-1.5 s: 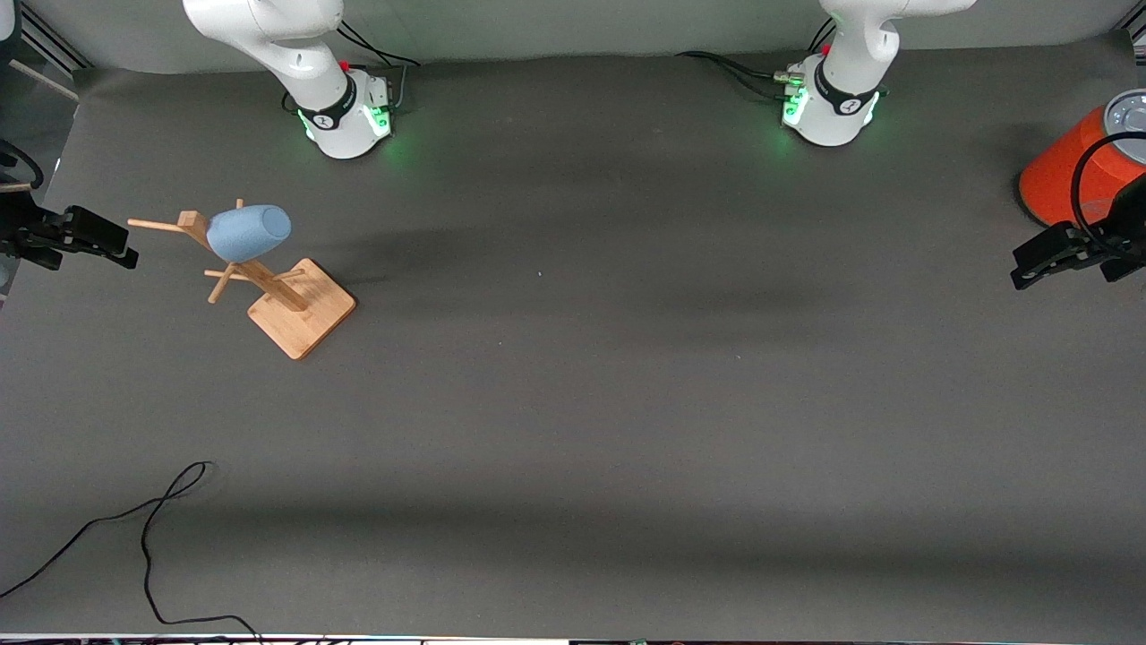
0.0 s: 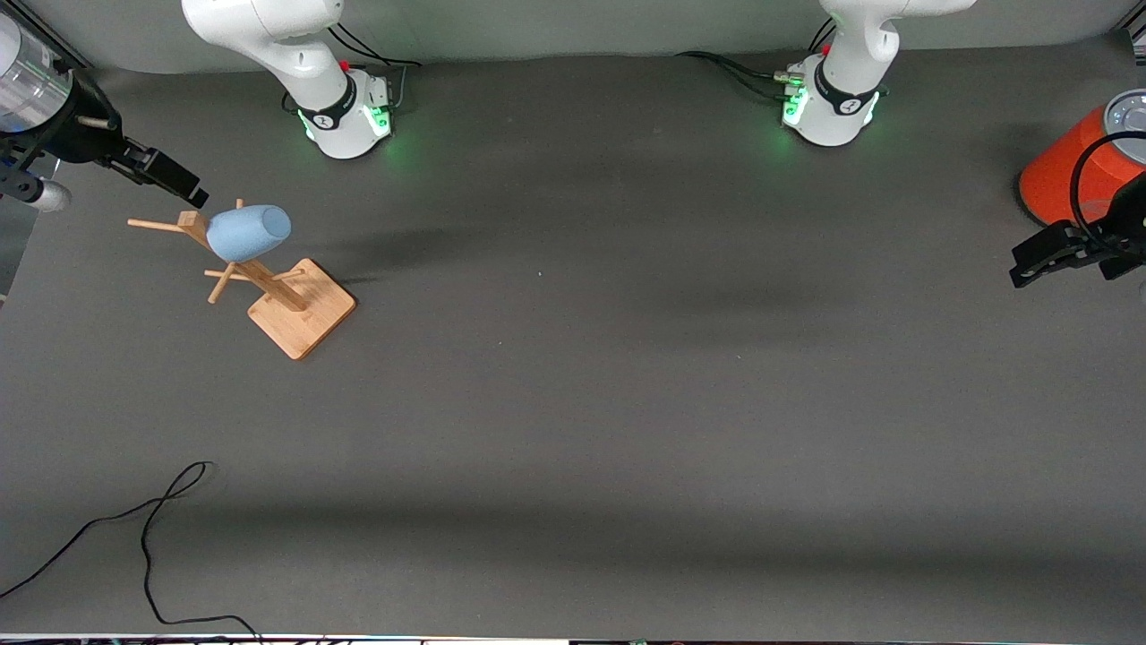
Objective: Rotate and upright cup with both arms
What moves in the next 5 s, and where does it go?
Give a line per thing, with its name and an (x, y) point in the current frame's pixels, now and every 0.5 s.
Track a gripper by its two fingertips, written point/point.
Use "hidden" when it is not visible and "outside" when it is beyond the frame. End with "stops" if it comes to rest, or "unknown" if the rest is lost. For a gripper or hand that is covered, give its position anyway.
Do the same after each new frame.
light blue cup: (249, 231) (249, 231) (249, 231) (249, 231) (251, 235) (251, 236) (258, 226) (330, 195) (479, 206) (605, 233) (646, 254)
robot's right gripper: (148, 179)/(200, 203) (141, 185)/(165, 230) (175, 200)/(182, 254) (215, 215)/(220, 267) (243, 215)/(248, 266) (246, 221)/(251, 263) (249, 210)/(254, 253) (324, 172)/(330, 217) (491, 172)/(492, 219) (616, 217)/(614, 258) (647, 244)/(646, 279)

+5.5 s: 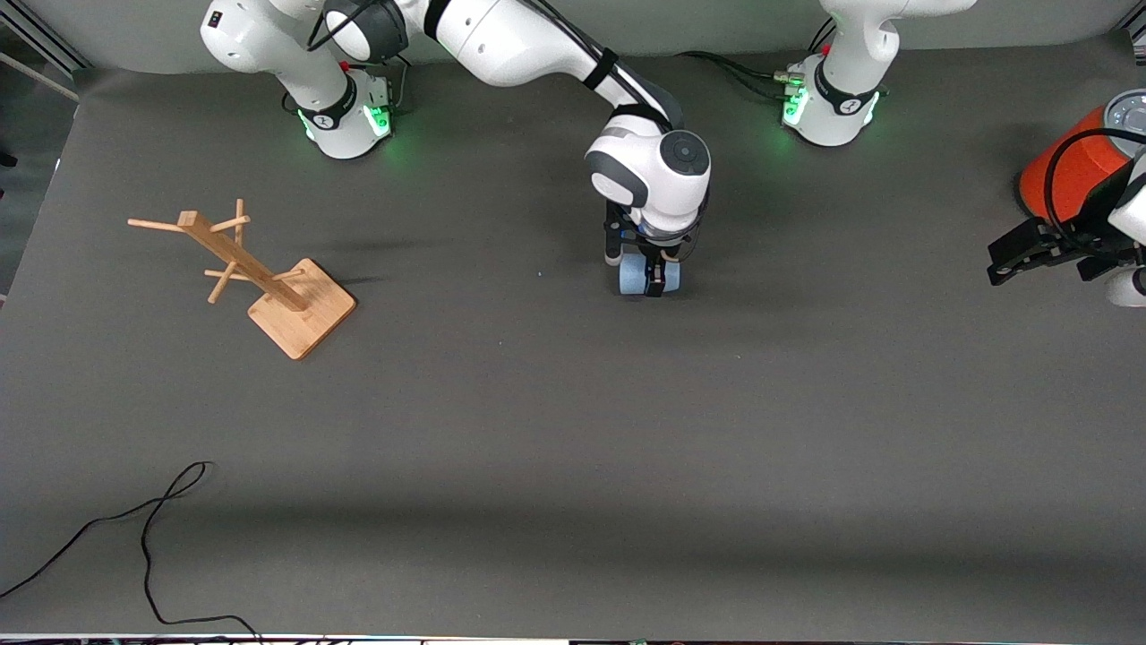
robot's left gripper: (995, 277)/(1079, 273) (991, 277)/(1075, 273) (984, 276)/(1068, 273) (984, 280)/(1068, 278) (981, 281)/(1065, 280) (961, 276)/(1045, 277) (948, 264)/(1032, 266) (814, 242)/(893, 242) (641, 222)/(703, 216) (602, 236)/(648, 232) (610, 253)/(644, 249)
robot's right gripper: (648, 259)/(648, 293) (649, 261)/(649, 295) (652, 261)/(652, 301) (644, 207)/(646, 256) (457, 189)/(482, 250) (220, 213)/(265, 261) (96, 252)/(158, 268) (62, 271)/(125, 278) stops

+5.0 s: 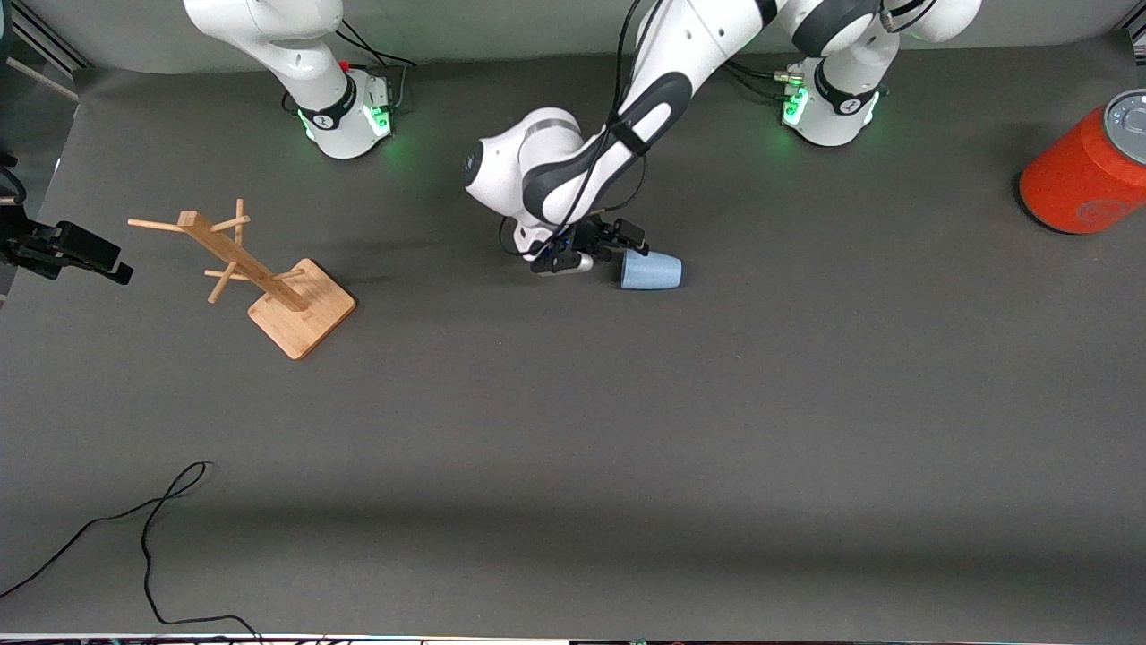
light blue cup: (650, 271) (651, 271) (652, 272) (652, 270) (638, 280) (611, 301) (584, 322) (586, 327) (587, 332) (589, 336) (589, 326)
robot's left gripper: (611, 255)/(646, 251) (624, 274)/(654, 272) (628, 287)/(657, 288) (648, 284)/(652, 285) (646, 290)/(649, 290) (629, 320)/(633, 319) (605, 322)/(609, 321) (625, 345)/(629, 344) (623, 353)/(626, 352) (606, 335)/(610, 333) (585, 340)/(624, 324)

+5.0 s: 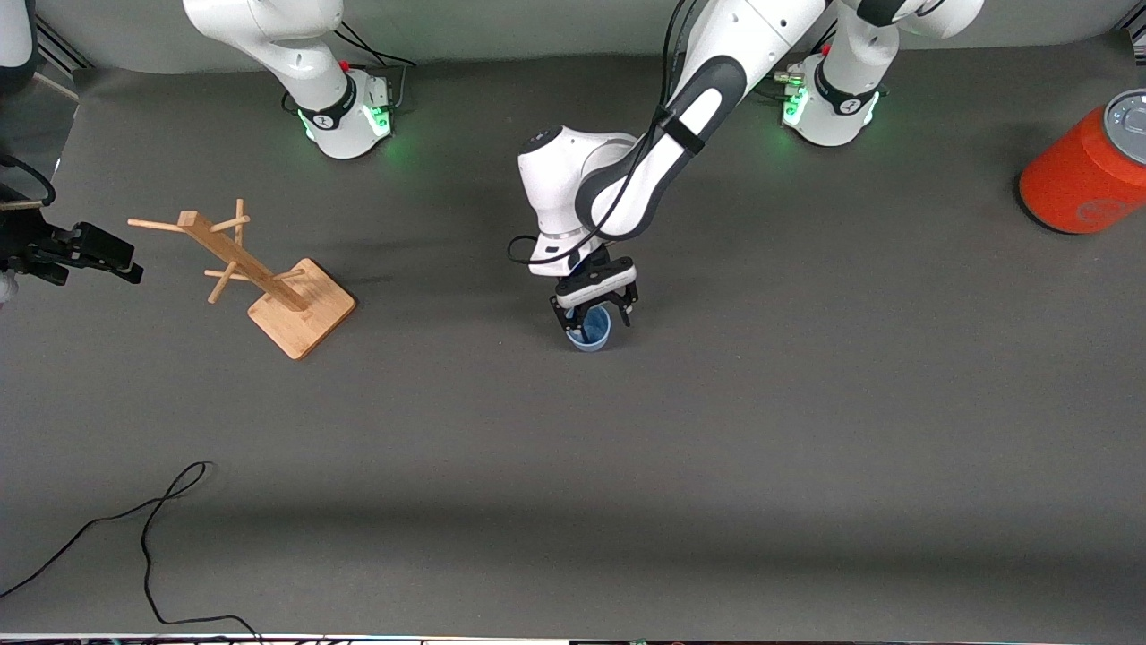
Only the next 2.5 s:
robot's left gripper: (587, 340)/(624, 324) (588, 355)/(638, 331) (715, 382)/(778, 361) (894, 379)/(964, 360) (985, 329)/(1056, 310) (1013, 313)/(1084, 300)

